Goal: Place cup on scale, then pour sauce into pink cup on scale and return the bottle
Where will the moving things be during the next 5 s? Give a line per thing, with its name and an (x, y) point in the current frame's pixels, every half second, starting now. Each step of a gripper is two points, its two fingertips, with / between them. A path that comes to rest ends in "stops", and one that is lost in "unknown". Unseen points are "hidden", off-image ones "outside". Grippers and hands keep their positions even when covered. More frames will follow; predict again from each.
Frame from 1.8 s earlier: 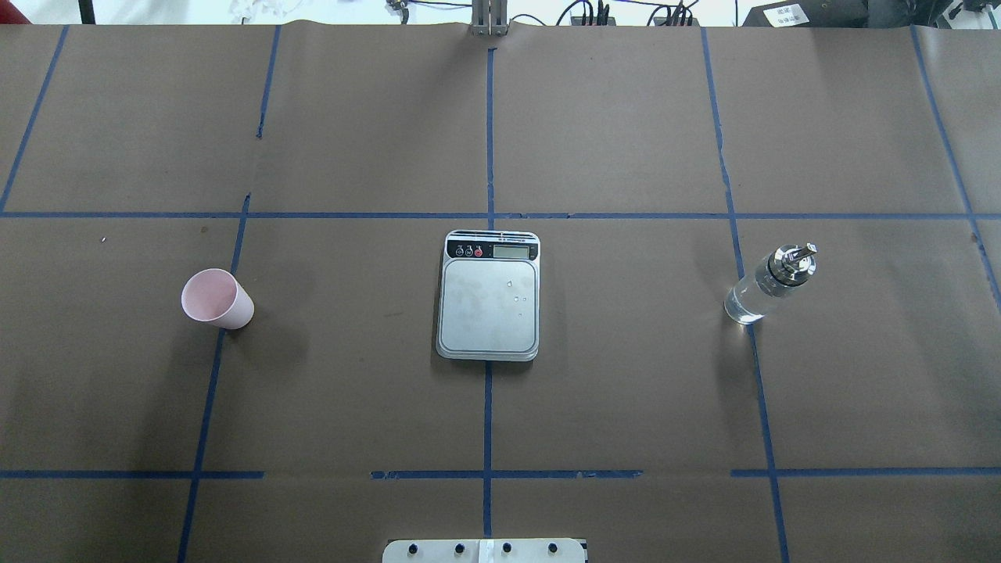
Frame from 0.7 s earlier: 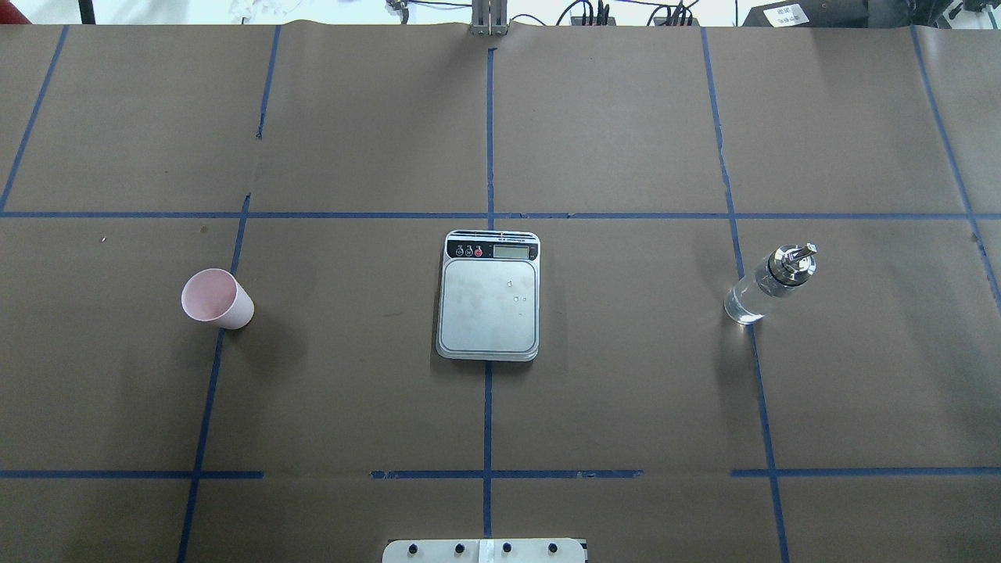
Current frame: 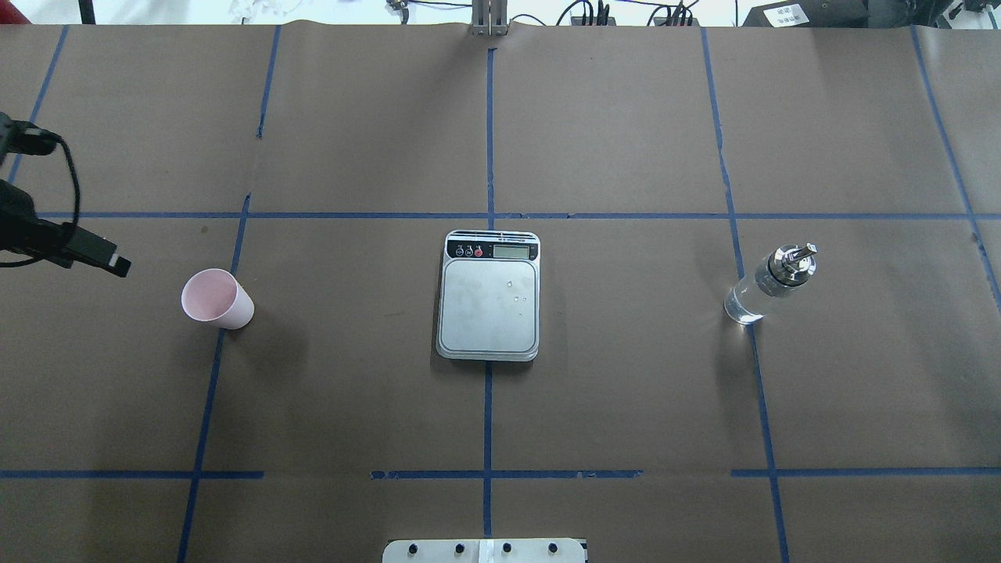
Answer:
pink cup: (217, 299) (217, 299) (217, 299) (218, 299) (230, 286) (351, 266) (465, 272) (485, 284) stops
robot's left gripper: (92, 265)/(145, 273) (156, 280)/(207, 285) (165, 288)/(211, 293) (180, 297)/(206, 300) (199, 287)/(201, 287) (350, 255)/(352, 255) (449, 281)/(451, 280) (459, 287)/(461, 287) (454, 287)/(468, 286) (375, 241)/(407, 238) (165, 152)/(197, 159)
robot's right gripper: outside outside outside outside outside outside outside outside outside outside (999, 218)/outside

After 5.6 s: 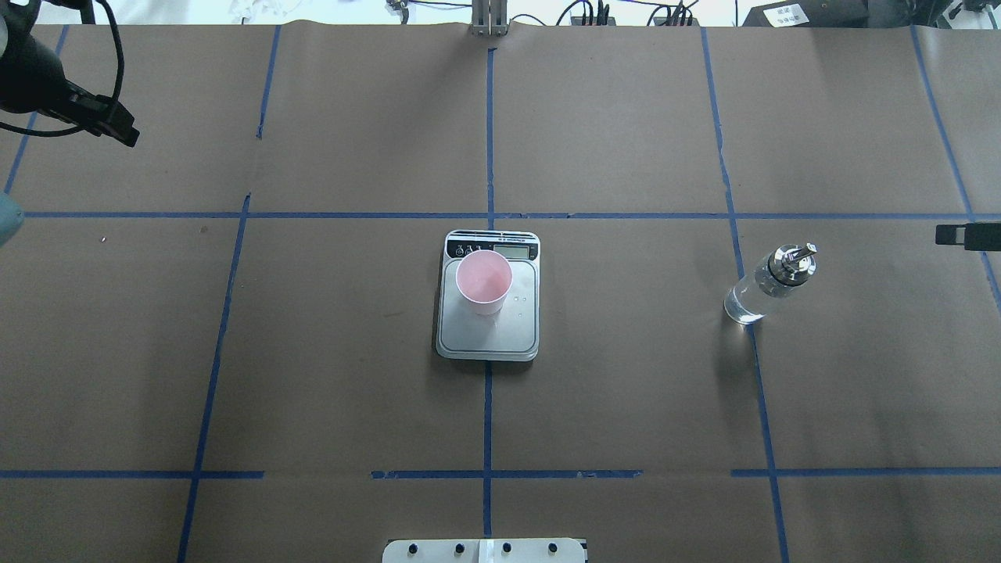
robot's left gripper: (98, 126)/(130, 136) (69, 110)/(101, 122) (59, 105)/(91, 117) (47, 98)/(79, 112) (37, 95)/(68, 109) (33, 91)/(65, 105) (30, 86)/(63, 100) (29, 84)/(62, 99) stops
robot's right gripper: (931, 234)/(985, 230) (887, 257)/(944, 249) (857, 318)/(916, 304) (790, 343)/(852, 330) (747, 334)/(808, 328) (742, 318)/(803, 315) (745, 311)/(806, 309) (731, 307)/(791, 306) (735, 305)/(794, 304) (741, 295)/(801, 295) (727, 289)/(786, 290)

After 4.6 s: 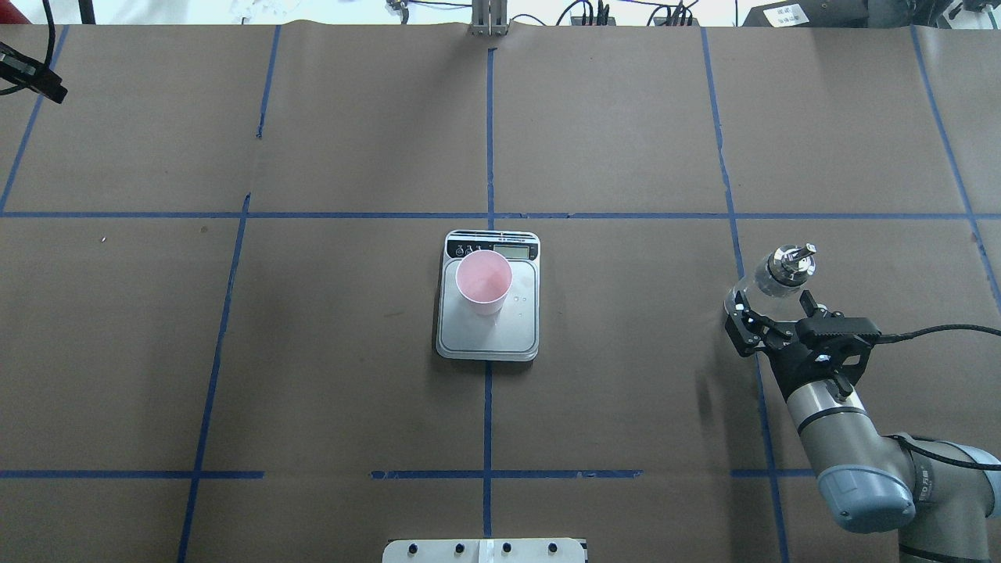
clear glass bottle with metal spout: (768, 285) (768, 285) (766, 270) (763, 253) (722, 239) (647, 225) (626, 234) (607, 242) (602, 249) stops
robot's right gripper: (738, 292)/(798, 293) (727, 289)/(786, 290) (735, 281)/(781, 281) (729, 251)/(772, 252) (686, 238)/(730, 235) (625, 230)/(669, 223) (613, 244)/(653, 229) (610, 251)/(641, 228) (606, 255)/(630, 229) (608, 258)/(626, 230) (609, 256)/(621, 227)

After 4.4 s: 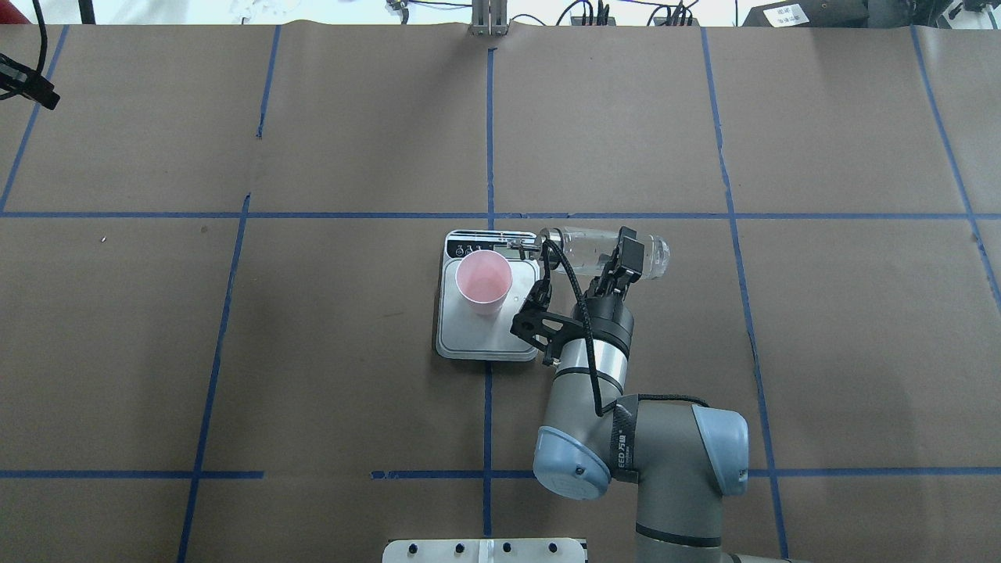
clear glass bottle with metal spout: (599, 252) (597, 249) (594, 246) (593, 243) (595, 239) (598, 227) (612, 217) (631, 225) (652, 238) (689, 231) (727, 235)
robot's right gripper: (607, 258)/(627, 231) (608, 256)/(622, 228) (611, 255)/(619, 225) (609, 246)/(612, 215) (614, 239)/(614, 209) (617, 227)/(615, 196) (626, 217)/(627, 185) (631, 228)/(656, 200) (633, 248)/(677, 235) (669, 235)/(714, 236) (696, 239)/(738, 246)

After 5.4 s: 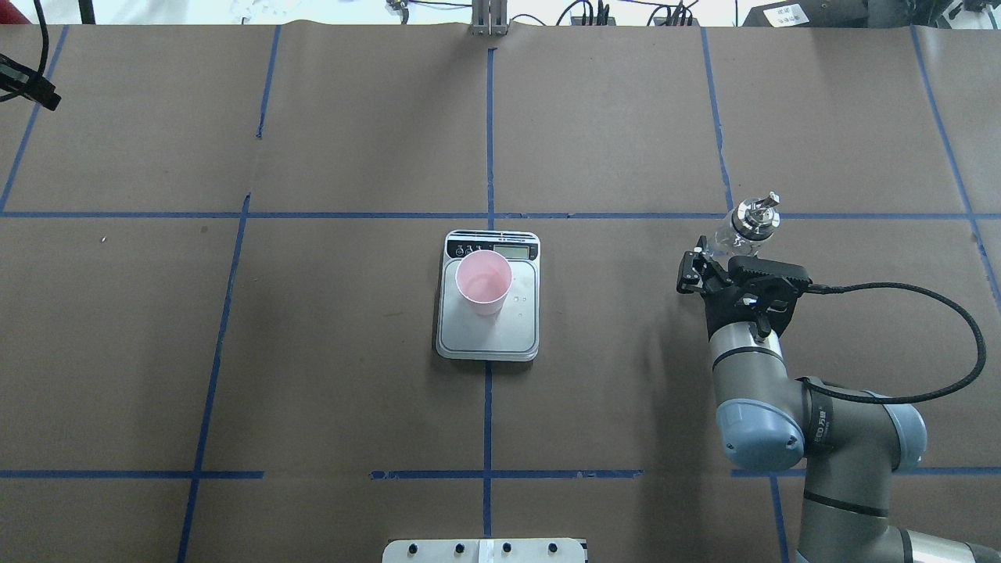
clear glass bottle with metal spout: (737, 238) (745, 239) (750, 246) (753, 253) (751, 259) (748, 262) stops
robot's left gripper: (18, 85)/(52, 101) (19, 83)/(52, 99) (19, 83)/(53, 98) (19, 83)/(52, 98) (19, 83)/(52, 98) (19, 82)/(53, 97) (19, 81)/(53, 97) (17, 82)/(52, 98) (16, 84)/(51, 100) (15, 91)/(50, 107) (12, 109)/(45, 126)
robot's right gripper: (703, 240)/(745, 248) (711, 239)/(752, 248) (725, 245)/(765, 254) (719, 251)/(759, 260) (717, 257)/(758, 265) (711, 260)/(769, 271) (709, 278)/(769, 286) (739, 313)/(802, 317) (801, 334)/(863, 333) (855, 287)/(918, 282) (953, 224)/outside

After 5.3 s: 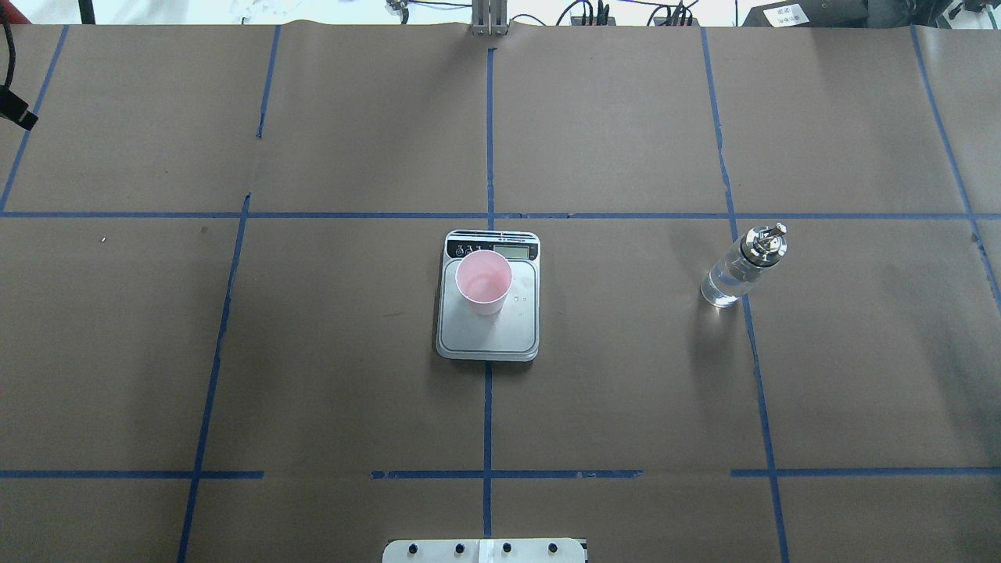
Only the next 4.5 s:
robot's left gripper: outside/(25, 119) outside/(1, 108) outside outside outside outside outside stops

